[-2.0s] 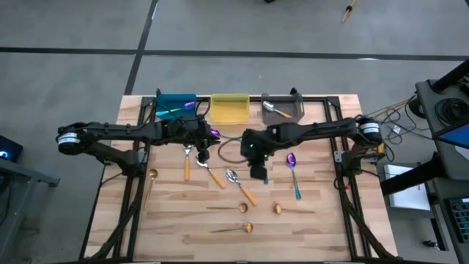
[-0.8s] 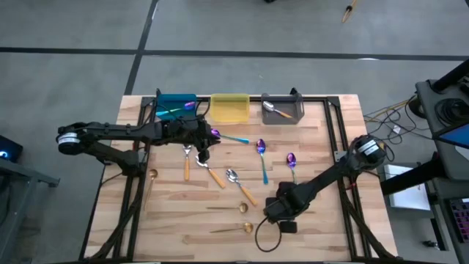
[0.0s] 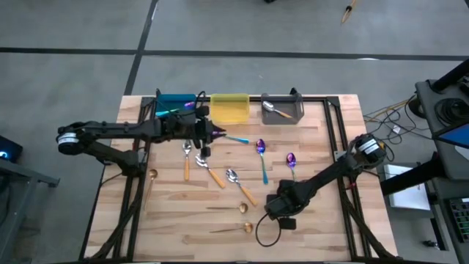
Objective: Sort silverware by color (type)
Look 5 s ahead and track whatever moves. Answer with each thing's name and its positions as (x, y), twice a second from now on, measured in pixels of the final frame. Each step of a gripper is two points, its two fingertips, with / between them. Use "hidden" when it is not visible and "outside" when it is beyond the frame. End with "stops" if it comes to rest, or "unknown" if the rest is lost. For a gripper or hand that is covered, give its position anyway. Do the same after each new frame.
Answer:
gold spoon: hidden hidden (249, 142) (241, 117) (236, 103) (237, 103) (237, 102) (232, 99) (226, 102) (220, 98) (219, 91)
robot's left gripper: (226, 131)/(226, 133) (227, 128)/(227, 130) (228, 126)/(228, 128) (228, 103)/(230, 111) (231, 99)/(234, 107) (228, 99)/(229, 100) (226, 97)/(226, 97) (222, 92)/(222, 92) (212, 96)/(212, 96) (204, 91)/(204, 92) (208, 91)/(208, 91)
robot's right gripper: (283, 210)/(283, 209) (267, 188)/(267, 187) (245, 135)/(245, 135) (239, 108)/(239, 108) (230, 102)/(231, 102) (230, 103)/(230, 103) (230, 103)/(233, 99) (248, 101)/(250, 96) (248, 106)/(249, 102) (249, 103)/(251, 98) (248, 99)/(250, 95)

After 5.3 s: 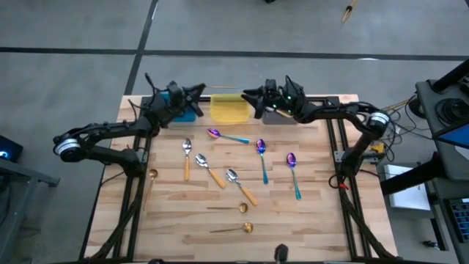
gold spoon: (219, 87) (218, 86) (218, 86) (218, 86) (218, 86) (217, 86) (215, 87) (215, 89) (229, 88) (230, 101) (227, 105)
robot's left gripper: (203, 84)/(203, 84) (202, 83)/(202, 83) (203, 84)/(203, 84) (203, 84)/(203, 84) (203, 83)/(203, 83) (202, 83)/(203, 83) (201, 82)/(203, 83) (203, 86)/(206, 89) (201, 92)/(208, 98) stops
robot's right gripper: (241, 95)/(243, 91) (232, 93)/(234, 89) (235, 88)/(236, 83) (233, 90)/(235, 85) (231, 90)/(232, 86) (231, 88)/(231, 86) (231, 89)/(231, 89) (234, 90)/(234, 90) (242, 91)/(242, 91) (244, 100)/(244, 100) (240, 101)/(240, 101)

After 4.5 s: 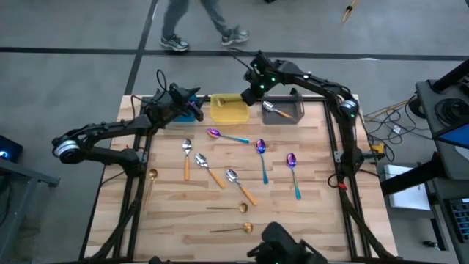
gold spoon: (230, 101) (227, 105) (225, 110) stops
robot's left gripper: (200, 89)/(207, 95) (200, 89)/(207, 95) (200, 89)/(207, 95) (200, 99)/(206, 105) (204, 122)/(209, 127) (194, 151)/(199, 155) (179, 156)/(186, 160) (184, 151)/(191, 154) stops
robot's right gripper: (244, 100)/(244, 100) (240, 101)/(240, 101) (238, 101)/(240, 100) (242, 96)/(245, 93) (235, 108)/(236, 105) (244, 110)/(245, 106) (254, 109)/(255, 105) stops

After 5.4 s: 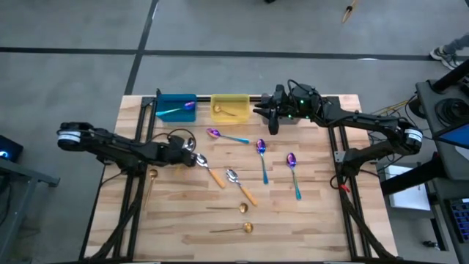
silver spoon with wooden handle: (185, 155) (190, 144) (192, 135) (188, 146) (191, 143) (192, 143) (193, 142) (193, 141) (194, 135) (206, 133) (215, 132)
robot's left gripper: (186, 153)/(186, 153) (190, 143)/(190, 143) (203, 122)/(203, 122) (194, 144)/(194, 144) (190, 142)/(190, 142) (192, 141)/(191, 141) (192, 140)/(189, 146) (189, 145)/(188, 146) (192, 139)/(192, 139) (214, 130)/(214, 130) (223, 132)/(223, 132)
robot's right gripper: (253, 110)/(254, 106) (253, 111)/(254, 108) (243, 111)/(244, 107) (243, 110)/(244, 106) (243, 110)/(244, 106) (243, 109)/(245, 105) (244, 110)/(245, 106) (244, 111)/(245, 107) (244, 113)/(246, 109) (241, 116)/(242, 112) (235, 130)/(234, 125)

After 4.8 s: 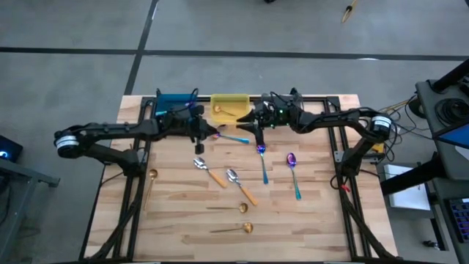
silver spoon with wooden handle: (213, 132) (219, 131) (220, 127) (221, 123) (221, 120) (223, 114) (226, 108) (245, 107) (274, 110) (279, 109) (279, 110)
robot's left gripper: (220, 131)/(220, 131) (225, 129)/(225, 129) (229, 126)/(229, 126) (230, 121)/(230, 121) (229, 115)/(229, 115) (228, 112)/(228, 112) (226, 107)/(227, 109) (222, 99)/(227, 109) (213, 95)/(218, 105) (207, 94)/(213, 103) (207, 95)/(213, 104)
robot's right gripper: (236, 126)/(236, 122) (235, 127)/(234, 123) (234, 126)/(234, 121) (233, 127)/(233, 118) (230, 121)/(229, 114) (223, 116)/(223, 115) (224, 111)/(224, 110) (242, 93)/(242, 92) (277, 99)/(277, 98) (284, 105)/(284, 105) (285, 106)/(286, 103)

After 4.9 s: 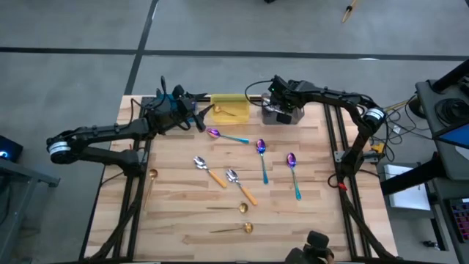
robot's left gripper: (207, 95)/(213, 104) (207, 96)/(213, 105) (205, 108)/(210, 117) (196, 122)/(201, 129) (200, 132)/(205, 139) (207, 130)/(213, 136) (208, 130)/(212, 134) (209, 131)/(211, 133) (209, 131)/(211, 133) (208, 129)/(212, 133) (208, 123)/(212, 129)
robot's right gripper: (285, 106)/(286, 103) (284, 106)/(285, 103) (280, 104)/(282, 102) (268, 113)/(269, 111) (258, 117)/(260, 113) (258, 118)/(261, 114) (256, 119)/(258, 114) (242, 128)/(243, 125) (236, 132)/(237, 129) (233, 139)/(235, 134) (226, 143)/(228, 138)

